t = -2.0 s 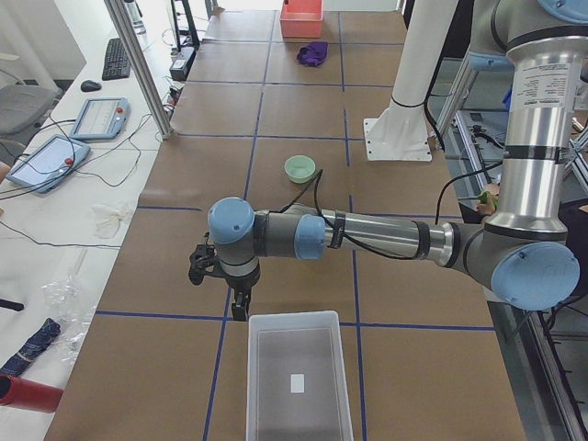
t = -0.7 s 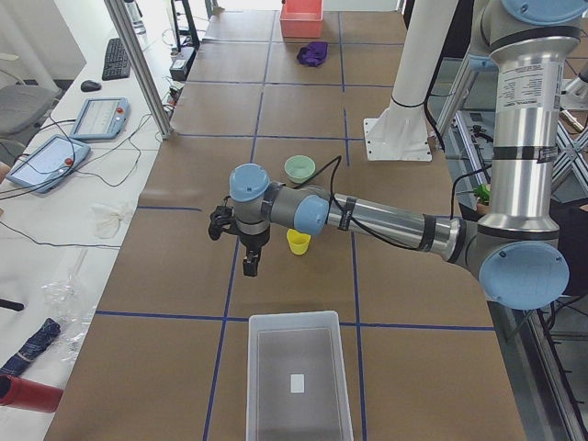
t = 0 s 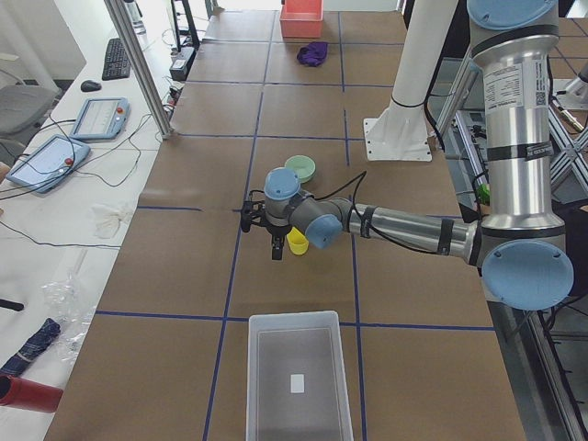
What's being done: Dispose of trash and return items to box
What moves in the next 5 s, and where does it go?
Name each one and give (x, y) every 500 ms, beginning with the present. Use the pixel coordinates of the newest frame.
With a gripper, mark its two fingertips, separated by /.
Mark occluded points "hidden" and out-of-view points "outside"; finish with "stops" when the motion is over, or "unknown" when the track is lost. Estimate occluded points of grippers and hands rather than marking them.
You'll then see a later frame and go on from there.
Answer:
yellow cup: (299, 242) (299, 242) (299, 242) (299, 242) (299, 242) (299, 242) (294, 232) (286, 214) (275, 213) (262, 221) (256, 254)
robot's left gripper: (277, 256)/(279, 231) (292, 249)/(292, 225) (298, 253)/(298, 229) (300, 257)/(300, 233) (301, 258)/(301, 240) (301, 251)/(301, 249) (296, 235)/(296, 234) (288, 218)/(288, 217) (277, 216)/(277, 215) (262, 231)/(262, 229) (252, 254)/(252, 253)
robot's right gripper: (284, 6)/(285, 1) (284, 8)/(286, 2) (283, 8)/(284, 2) (280, 9)/(282, 4) (281, 13)/(284, 9) (284, 14)/(287, 10) (287, 25)/(290, 19) (299, 42)/(301, 33) (309, 53)/(308, 43) (312, 54)/(311, 45) (312, 53)/(312, 50)

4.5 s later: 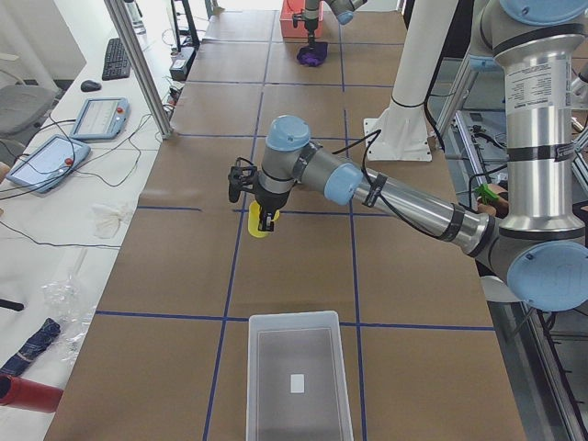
yellow cup: (262, 220) (256, 252) (250, 284) (257, 309) (275, 327) (292, 344) (296, 344) stops
purple cloth: (312, 53) (312, 53) (312, 53) (307, 44) (300, 30) (293, 17) (289, 9) (286, 3) (286, 1) (293, 1) (300, 1)
robot's left gripper: (262, 230)/(262, 229) (252, 252)/(253, 251) (246, 295)/(246, 294) (252, 333)/(253, 331) (281, 359)/(281, 358) (291, 355)/(291, 353) (298, 356)/(299, 355) (295, 359)/(299, 344) (280, 353)/(291, 321) (252, 318)/(263, 287) (244, 285)/(251, 255)
robot's right gripper: (312, 54)/(311, 45) (312, 53)/(312, 49) (312, 51)/(312, 50) (309, 35)/(309, 35) (300, 16)/(300, 16) (294, 5)/(295, 5) outside outside outside outside outside

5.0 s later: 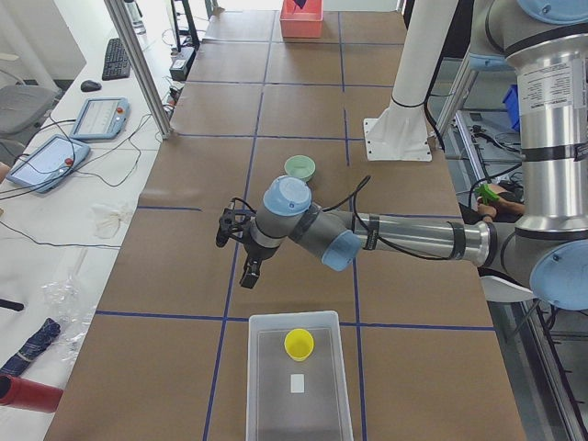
light green bowl: (300, 169) hidden hidden hidden hidden (300, 169) (300, 169) (300, 168) (299, 165) (295, 149) (284, 146)
purple cloth: (300, 1) (302, 6) (304, 12) stops
robot's left gripper: (244, 284)/(251, 254) (248, 252)/(253, 224) (261, 218)/(263, 193) (277, 195)/(276, 171) (288, 185)/(286, 163) (298, 182)/(295, 163) (303, 184)/(299, 167) (303, 182)/(301, 175) (303, 179)/(301, 174) (302, 165)/(302, 165) (287, 153)/(287, 153)
robot's right gripper: outside outside outside (294, 3)/outside (289, 9)/(288, 3) stops

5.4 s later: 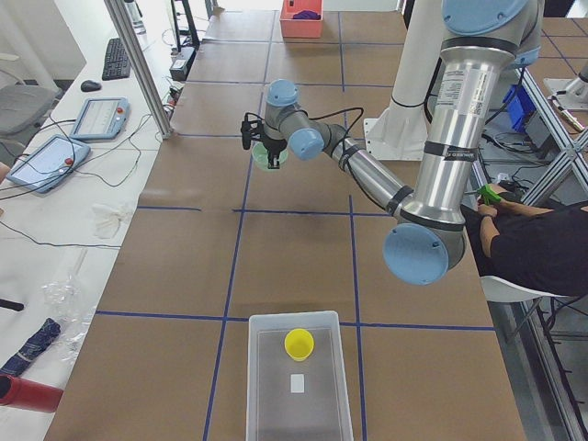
light green bowl: (269, 153) (256, 215) (242, 277) (256, 331) (276, 384) (285, 415) stops
robot's left gripper: (271, 169)/(271, 168) (248, 213)/(248, 212) (233, 288)/(233, 287) (244, 359)/(244, 358) (268, 405)/(268, 404) (283, 420)/(284, 417) (269, 422)/(277, 393) (250, 368)/(260, 331) (250, 332)/(260, 297) (253, 316)/(262, 284) (261, 323)/(268, 290)

